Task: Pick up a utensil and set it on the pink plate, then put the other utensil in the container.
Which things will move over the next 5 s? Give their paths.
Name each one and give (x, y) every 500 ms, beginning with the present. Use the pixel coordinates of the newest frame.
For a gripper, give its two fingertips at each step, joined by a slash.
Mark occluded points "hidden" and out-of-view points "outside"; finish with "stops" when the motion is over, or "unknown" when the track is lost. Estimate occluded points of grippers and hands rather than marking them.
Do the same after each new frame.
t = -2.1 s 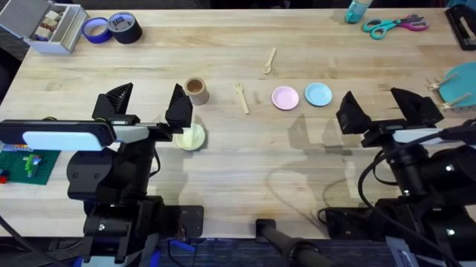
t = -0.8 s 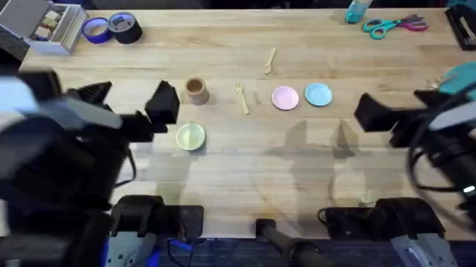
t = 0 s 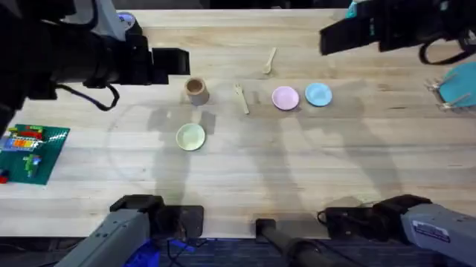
wooden fork: (242, 98) (242, 98) (242, 98) (242, 98) (242, 98) (242, 98) (242, 98) (243, 98) (244, 98) (245, 94) (249, 85)
robot's left gripper: (134, 66)/(177, 65) (116, 72)/(160, 66) (106, 73)/(150, 65) stops
robot's right gripper: (324, 46)/(366, 38) (290, 38)/(331, 36) (247, 67)/(285, 62) (229, 69)/(266, 64) (228, 80)/(262, 75) (227, 94)/(258, 88) (228, 98)/(258, 93) (238, 95)/(249, 93) (243, 94)/(245, 94) (243, 93)/(244, 93) (248, 77)/(248, 77)

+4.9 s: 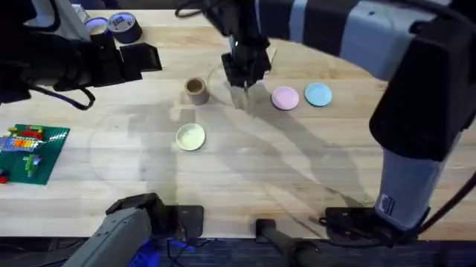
wooden fork: (245, 90) (262, 67) (295, 52) (320, 56) (320, 64) (303, 75) (294, 85) (290, 91) (288, 95) stops
robot's right gripper: (245, 84)/(246, 83) (261, 61)/(261, 61) (293, 45)/(294, 45) (330, 37)/(330, 37) (320, 58)/(320, 58) (298, 67)/(298, 67) (293, 80)/(294, 80) (289, 89)/(290, 89) (287, 89)/(288, 89) (287, 89)/(288, 89) (285, 93)/(286, 92)

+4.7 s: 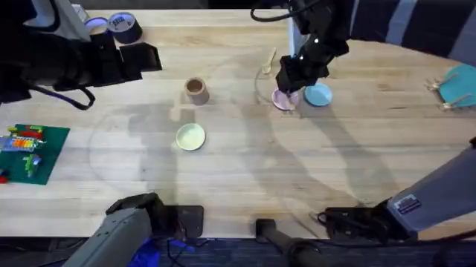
robot's left gripper: (105, 74)/(148, 65) (105, 74)/(148, 66) (105, 74)/(148, 66) (105, 74)/(148, 66) (105, 74)/(148, 66) (105, 74)/(148, 66) (111, 58)/(155, 60) (113, 42)/(148, 51) (119, 42)/(143, 50) (114, 29)/(140, 46) (113, 28)/(140, 46)
robot's right gripper: (286, 90)/(287, 89) (285, 93)/(286, 92) (283, 93)/(288, 92) (284, 94)/(289, 93) (281, 74)/(292, 72) (269, 69)/(302, 64) (276, 68)/(308, 62) (275, 42)/(310, 37) (274, 19)/(311, 19) (274, 6)/(310, 18) outside/(306, 14)

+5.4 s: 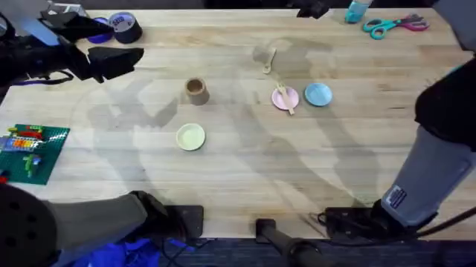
wooden spoon: (269, 62) (269, 62) (269, 62) (269, 62) (269, 62) (269, 62) (271, 62) (272, 61) (267, 53) (262, 34) (258, 7)
robot's right gripper: outside/(299, 11) (259, 31)/(288, 42) (256, 37)/(283, 48) (259, 45)/(284, 54) (262, 50)/(287, 58) (267, 52)/(283, 57) (274, 54)/(278, 56) (276, 54)/(276, 54) (271, 47)/(271, 47) (265, 12)/(265, 12) outside

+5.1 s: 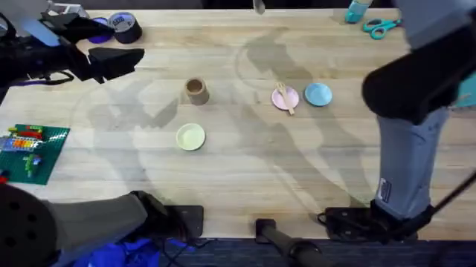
wooden spoon: (257, 1) hidden (257, 7) (209, 20) (190, 21) (173, 21) (181, 24) (185, 35) (182, 45) (184, 56) (188, 67)
robot's left gripper: (114, 29)/(141, 47) (114, 29)/(141, 47) (114, 29)/(141, 47) (119, 32)/(144, 49) (144, 42)/(166, 64) stops
robot's right gripper: outside outside outside (200, 7)/(200, 7) (189, 13)/(189, 12) (168, 11)/(168, 10) (178, 16)/(179, 16) (185, 24)/(185, 24) (180, 33)/(180, 33) (182, 47)/(182, 47) (185, 57)/(185, 57)

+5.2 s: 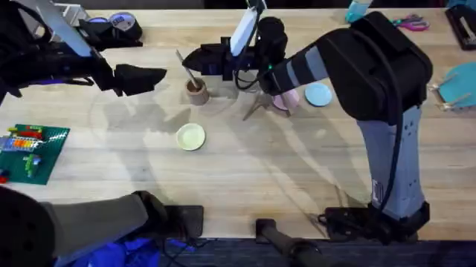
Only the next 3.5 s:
wooden spoon: (189, 72) (190, 77) (191, 79) stops
robot's left gripper: (142, 44)/(164, 67) (142, 44)/(164, 67) (142, 44)/(164, 67) (142, 44)/(164, 67) (142, 44)/(164, 67) (143, 44)/(165, 67) (130, 44)/(156, 66) (72, 33)/(124, 51)
robot's right gripper: (185, 60)/(185, 60) (187, 67)/(187, 66) (188, 70)/(188, 69) (185, 76)/(188, 55) (191, 62)/(200, 46) (205, 39)/(224, 27) (234, 33)/(262, 23) (299, 29)/(338, 21)

